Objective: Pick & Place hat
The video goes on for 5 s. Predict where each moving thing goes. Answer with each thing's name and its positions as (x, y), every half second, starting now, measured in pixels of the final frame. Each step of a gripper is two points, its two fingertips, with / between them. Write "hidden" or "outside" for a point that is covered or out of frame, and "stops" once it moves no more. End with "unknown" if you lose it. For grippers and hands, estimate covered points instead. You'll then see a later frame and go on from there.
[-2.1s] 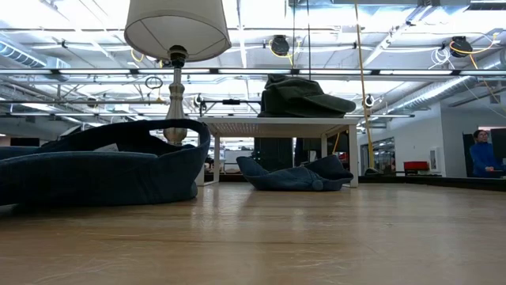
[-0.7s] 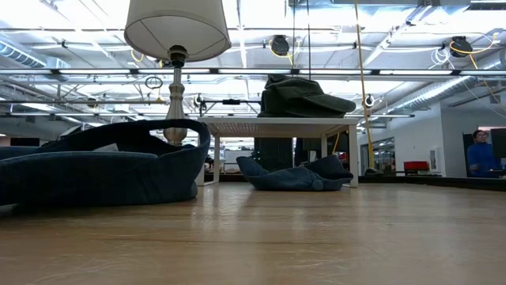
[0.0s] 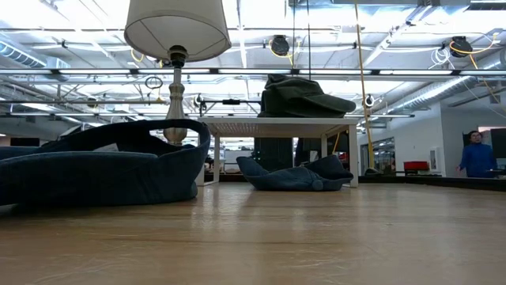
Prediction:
dark navy cap: hidden hidden hidden hidden (246, 27) (241, 45) (236, 62) (234, 71) (240, 68) (240, 79) (240, 91)
robot's right gripper: outside outside outside outside outside outside (234, 15)/(234, 15) (234, 35)/(234, 35) (238, 30)/(238, 30) (229, 36)/(229, 36) (243, 66)/(243, 66)

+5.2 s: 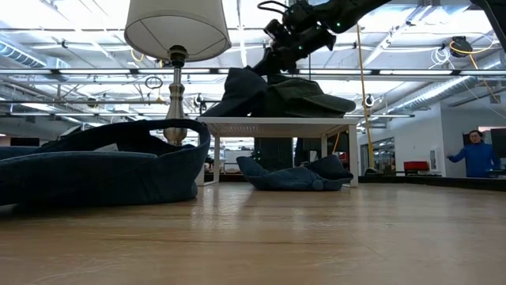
robot's right gripper: (248, 73)/(248, 73) (256, 78)/(256, 78) (259, 82)/(258, 82) (262, 59)/(262, 56) (245, 62)/(248, 62) (255, 86)/(257, 86) (265, 67)/(267, 67) (309, 49)/(306, 52) (340, 61)/(341, 69) (325, 132)/(323, 134) (316, 157)/(316, 156)

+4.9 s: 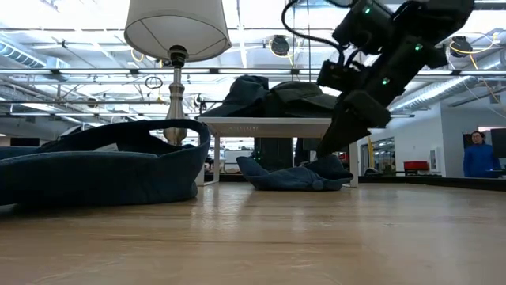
blue denim cap: (295, 176) (296, 176) (300, 177) (334, 82) (361, 6) hidden hidden hidden hidden hidden hidden
robot's right gripper: (318, 150)/(317, 149) (313, 189)/(315, 187) (324, 190)/(324, 190) (357, 32)/(356, 35) outside outside outside outside outside outside outside

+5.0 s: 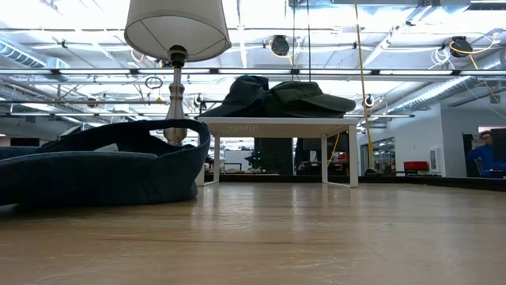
blue denim cap: hidden hidden hidden hidden hidden hidden hidden (270, 8) (261, 18) (250, 24) (242, 33)

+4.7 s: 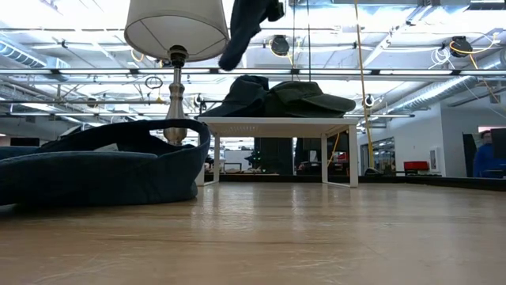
blue denim cap: (246, 26) (243, 37) (245, 48) (238, 57) (227, 70) (226, 81) (231, 87) stops
robot's right gripper: outside outside (243, 11)/(244, 13) (243, 13)/(242, 15) (232, 27)/(232, 29) (232, 42)/(232, 44) (249, 61)/(250, 62) (258, 76)/(259, 77) (257, 80)/(267, 88) (268, 49)/(281, 63) outside/(296, 20)

